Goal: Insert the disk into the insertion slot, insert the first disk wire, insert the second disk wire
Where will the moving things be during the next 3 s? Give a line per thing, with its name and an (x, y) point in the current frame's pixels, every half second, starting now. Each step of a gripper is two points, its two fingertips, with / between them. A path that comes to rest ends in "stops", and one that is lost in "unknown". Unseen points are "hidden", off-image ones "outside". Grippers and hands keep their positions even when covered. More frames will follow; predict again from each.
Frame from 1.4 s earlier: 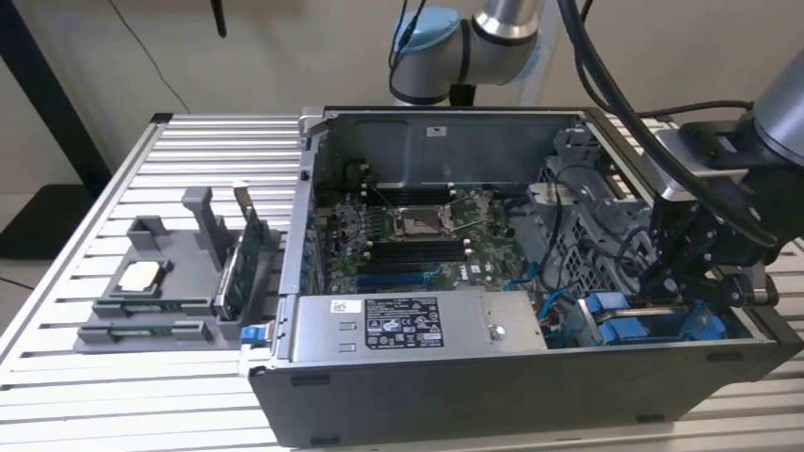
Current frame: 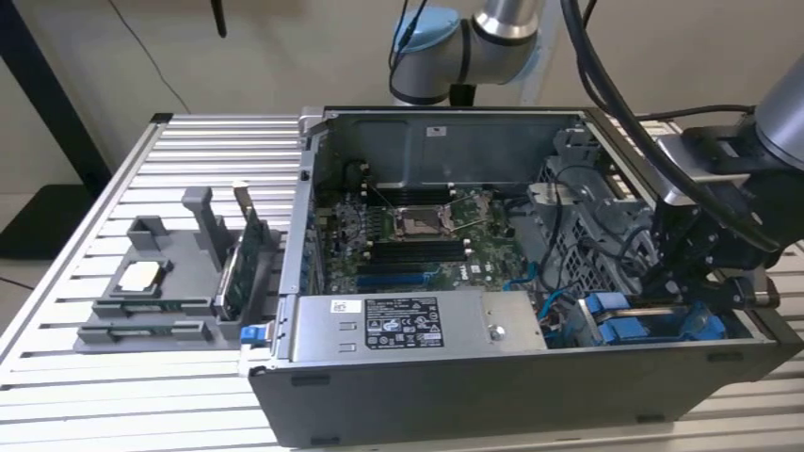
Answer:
gripper: (653, 284)/(656, 290) (651, 287)/(655, 293) (653, 279)/(660, 292) (662, 267)/(669, 280) (667, 260)/(674, 273) (672, 254)/(679, 267) (673, 253)/(680, 266)

